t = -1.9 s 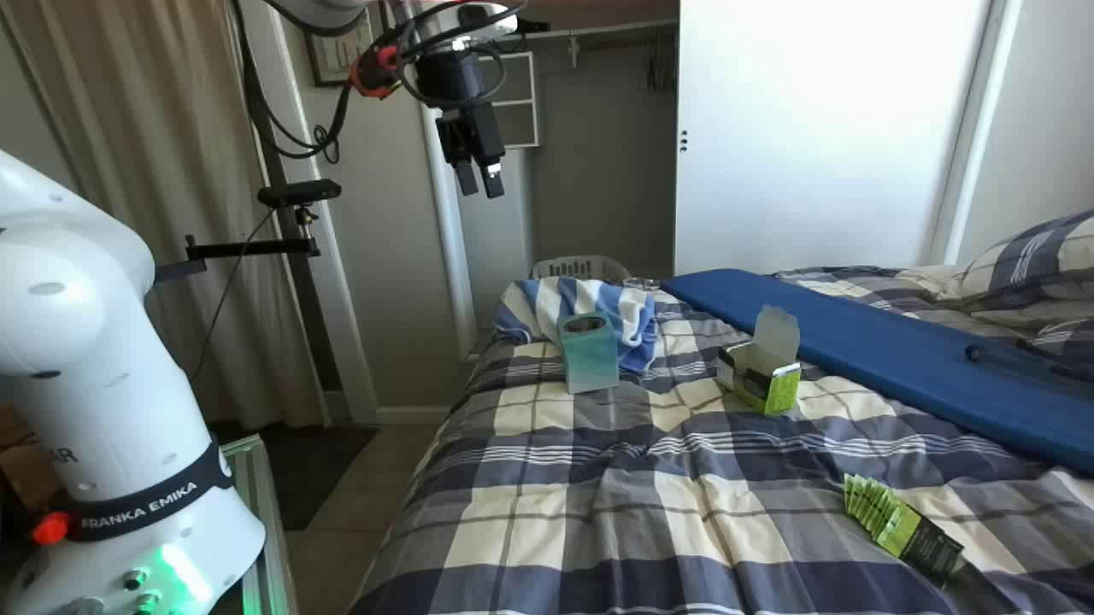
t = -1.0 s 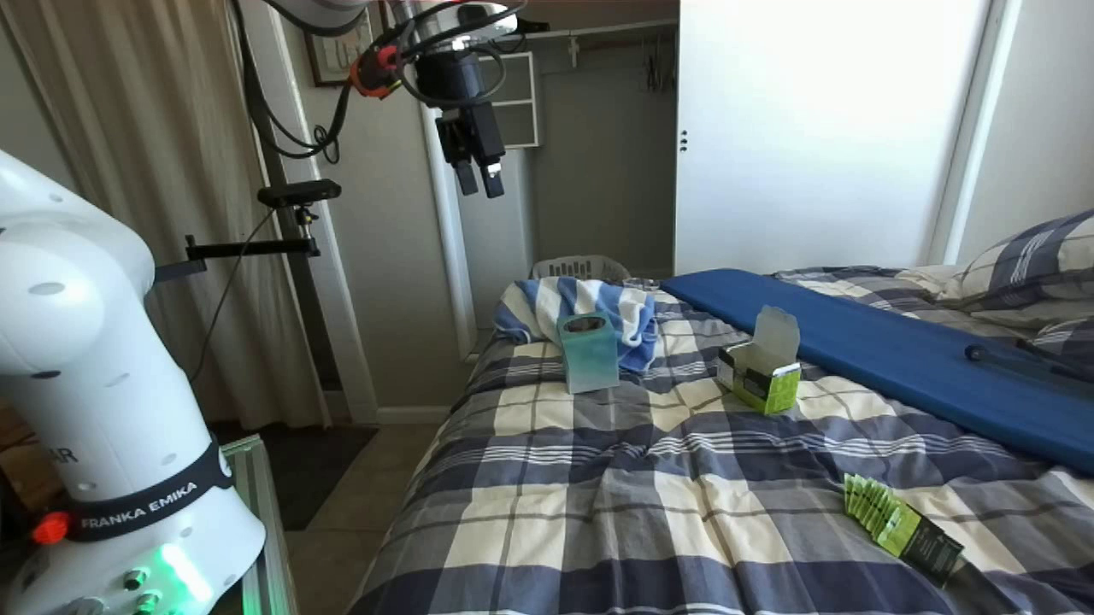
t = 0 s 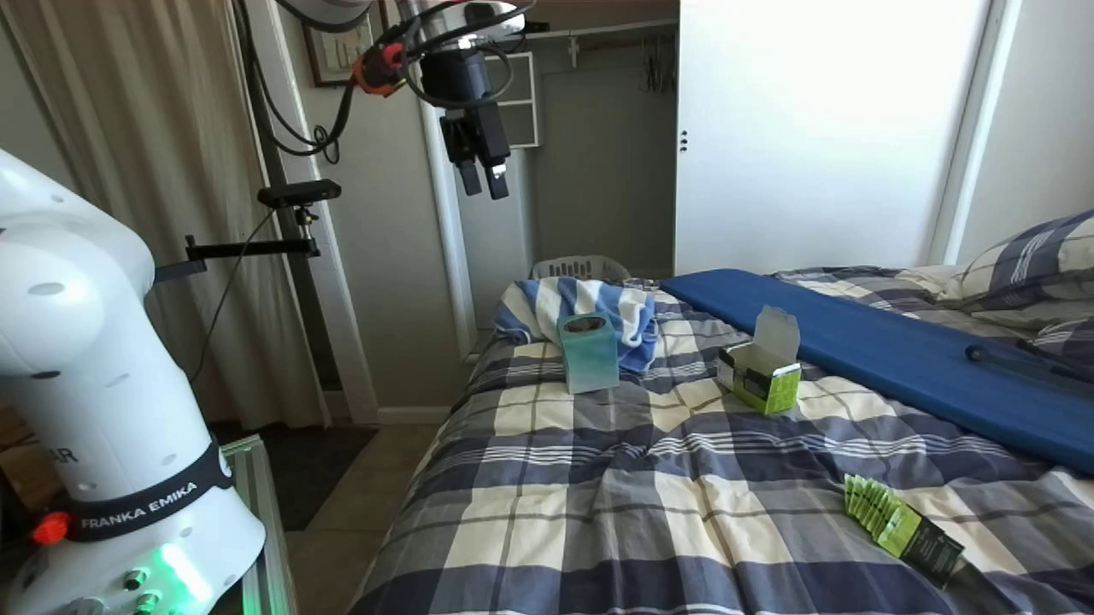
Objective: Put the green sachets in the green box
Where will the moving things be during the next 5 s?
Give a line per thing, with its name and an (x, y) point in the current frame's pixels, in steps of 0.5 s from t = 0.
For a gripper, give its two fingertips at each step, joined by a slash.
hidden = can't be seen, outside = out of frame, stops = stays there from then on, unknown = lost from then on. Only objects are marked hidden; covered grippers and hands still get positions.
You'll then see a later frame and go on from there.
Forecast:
gripper: (503, 197)/(479, 194) (607, 241)/(572, 229) (725, 334)/(675, 326) (785, 387)/(731, 376) (795, 384)/(739, 374) (826, 457)/(772, 440) (855, 506)/(802, 482) (889, 512)/(833, 486) (907, 530)/(850, 499) (904, 526)/(872, 508) (893, 514)/(884, 509)

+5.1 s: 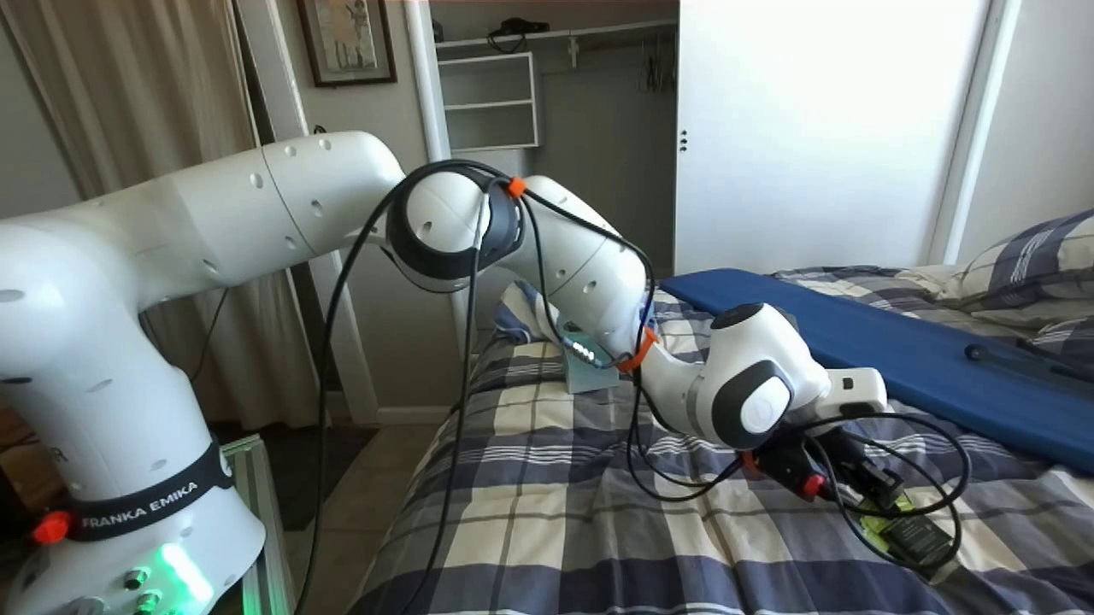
green and black sachets: (899, 523) (852, 441) (805, 359) (744, 311) (732, 333) (735, 349) (734, 334) (738, 328) (750, 338) (757, 353) (757, 365)
gripper: (891, 512)/(882, 507) (883, 468)/(875, 464) (806, 351)/(801, 347) (749, 303)/(746, 298) (732, 327)/(730, 321) (737, 340)/(734, 333) (737, 327)/(734, 321) (740, 316)/(737, 311) (753, 326)/(749, 320) (758, 333)/(754, 327) (756, 348)/(752, 342)

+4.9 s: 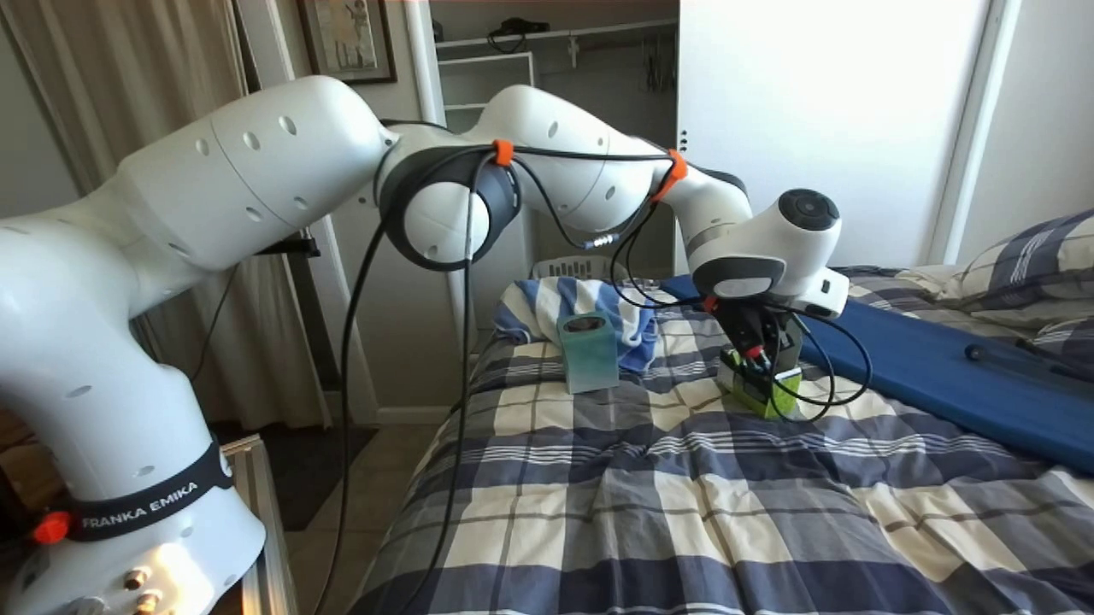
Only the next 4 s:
gripper: (757, 346)/(753, 341) (755, 358)/(751, 352) (760, 370)/(748, 353) (767, 356)/(742, 321) (787, 370)/(760, 336) (777, 377)/(751, 343) (751, 314)/(721, 288) (767, 248)/(727, 235) (724, 239)/(689, 233)

